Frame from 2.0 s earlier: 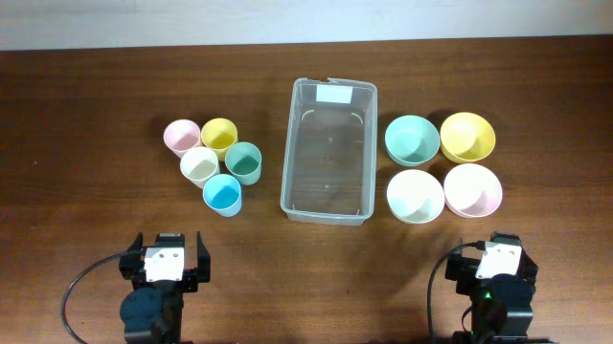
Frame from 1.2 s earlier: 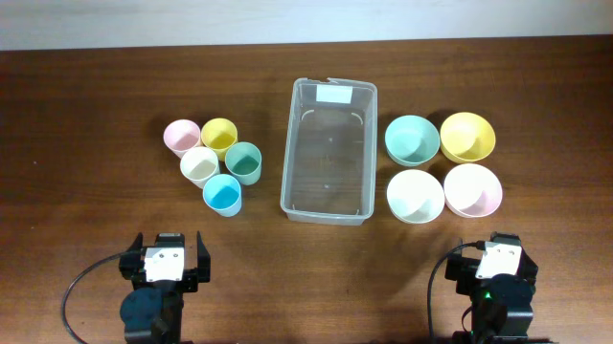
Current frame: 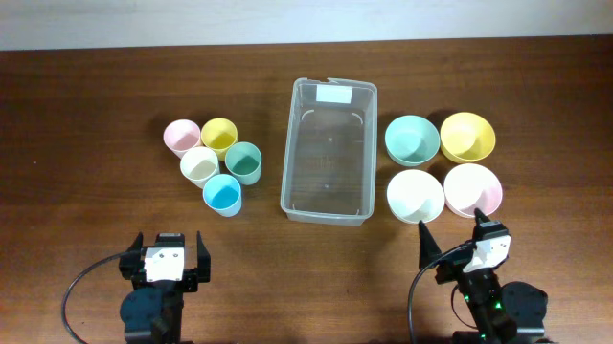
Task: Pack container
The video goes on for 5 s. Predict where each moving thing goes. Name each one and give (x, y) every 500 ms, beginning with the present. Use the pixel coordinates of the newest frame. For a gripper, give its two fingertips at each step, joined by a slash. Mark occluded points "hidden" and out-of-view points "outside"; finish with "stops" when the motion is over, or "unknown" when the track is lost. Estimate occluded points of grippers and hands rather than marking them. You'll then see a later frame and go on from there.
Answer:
pink bowl: (472, 190) (472, 190) (472, 190) (472, 190) (471, 190) (463, 198) (458, 155) (360, 113) (320, 116) stops
robot's right gripper: (421, 221)/(471, 211) (461, 192)/(519, 194) (481, 150)/(528, 171) (483, 181)/(511, 204) (473, 197)/(496, 217) (481, 215)/(481, 215) (478, 164)/(478, 164) (362, 107)/(362, 107) (340, 120)/(344, 121) (362, 88)/(382, 95) (478, 110)/(505, 128)

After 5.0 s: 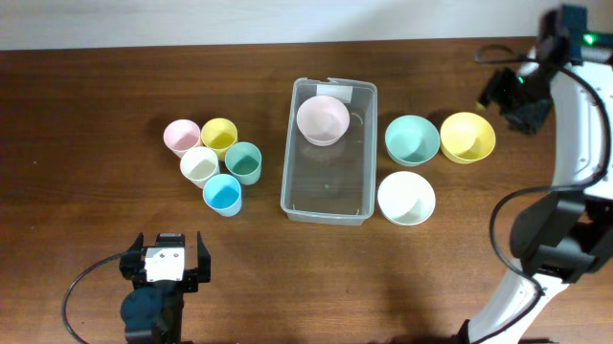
yellow bowl: (467, 138) (467, 138) (463, 147) (435, 66) (328, 101) (324, 116) stops
robot's right gripper: (478, 110)/(505, 128) (473, 151)/(491, 167) (479, 163)/(479, 163) (450, 78)/(450, 78) (350, 103)/(350, 103) (329, 109)/(351, 114) (417, 103)/(440, 113) (420, 145)/(441, 153) (423, 148)/(423, 148) (434, 89)/(434, 89) (372, 95)/(394, 101)

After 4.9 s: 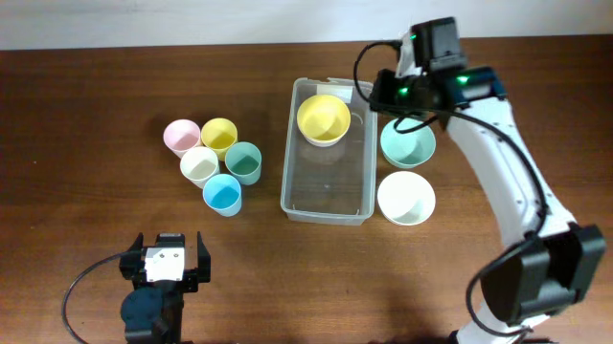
green bowl: (408, 142) (408, 142) (409, 142) (412, 124) (376, 97) (329, 109) (325, 117) stops
white bowl: (406, 198) (406, 198) (406, 198) (406, 198) (406, 198) (406, 198) (406, 198) (406, 198) (406, 197) (403, 180) (389, 120)
robot's right gripper: (370, 97)/(375, 98) (441, 127)/(463, 138) (422, 149)/(431, 153) (428, 151)/(429, 151) (393, 81)/(393, 81) (342, 104)/(343, 104) (364, 108)/(386, 111) (440, 158)/(465, 167) (422, 204)/(440, 212) (424, 204)/(424, 204) (426, 118)/(426, 118)

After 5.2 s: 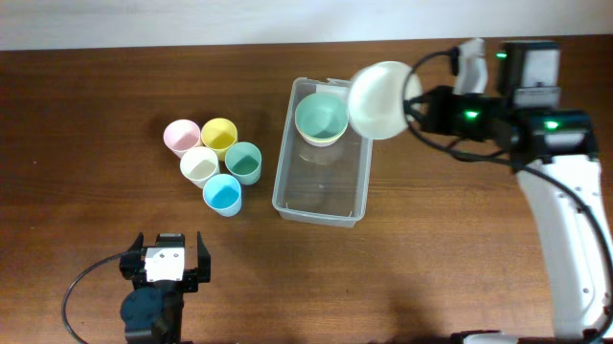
white bowl: (385, 99) (328, 104) (324, 116) (327, 118) (330, 121) stops
clear plastic container: (325, 152) (325, 152) (327, 152) (332, 153) (344, 156) stops
robot's left gripper: (144, 236)/(196, 235) (144, 236)/(197, 235) (144, 236)/(197, 235) (144, 236)/(197, 235) (144, 236)/(197, 235) (144, 236)/(197, 235) (156, 217)/(209, 221) (143, 155)/(196, 152) (146, 101)/(193, 94) (145, 148)/(175, 135) (164, 146)/(166, 145)
robot's right gripper: (399, 104)/(399, 104) (347, 99)/(347, 99) (329, 118)/(349, 121) (345, 164)/(364, 166) (363, 179)/(380, 180) (369, 131)/(397, 129) (489, 106)/(529, 135) (494, 106)/(533, 137) stops

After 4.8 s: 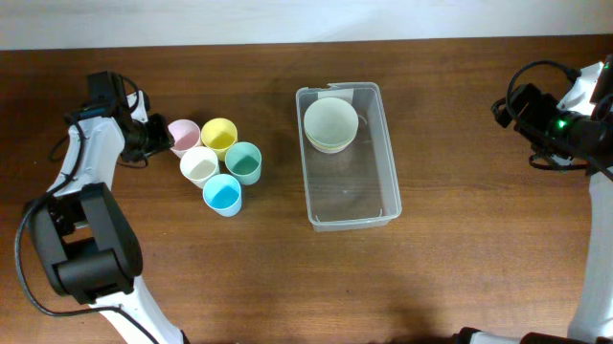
pink cup: (184, 139) (172, 132) (240, 81) (305, 118) (369, 156) stops
yellow cup: (219, 139) (219, 139) (219, 139) (219, 139) (219, 139) (219, 139) (219, 139) (217, 126) (215, 113) (260, 109) (321, 134)
robot's left gripper: (157, 150)/(173, 143) (157, 138)/(157, 138) (226, 83)/(226, 83) (350, 132)/(350, 132) (358, 139)/(360, 141) (337, 115)/(358, 130) (209, 92)/(242, 94) (197, 136)/(217, 133) (207, 131)/(207, 131) (220, 90)/(220, 90) (313, 135)/(313, 135)

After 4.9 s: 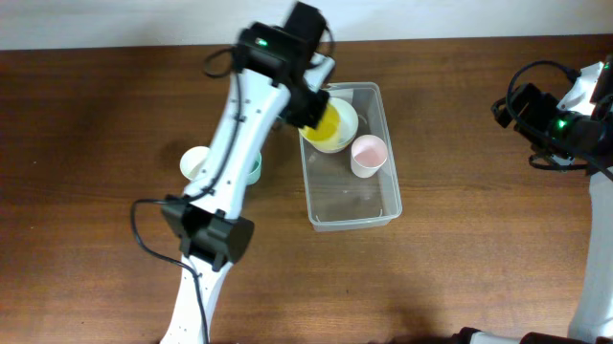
yellow cup: (319, 125) (331, 168) stops
white cup: (200, 167) (200, 167) (200, 167) (200, 167) (200, 167) (199, 165) (198, 163) (247, 112) (346, 148) (375, 179) (373, 187)
robot's left gripper: (307, 123)/(308, 123) (318, 162)/(319, 162) (315, 160)/(327, 165) (226, 84)/(260, 92) (172, 146)/(198, 144) (170, 173)/(192, 168) (187, 174)/(187, 174) (210, 99)/(211, 99) (350, 140)/(350, 140) (365, 171)/(365, 171) (360, 172)/(363, 175)

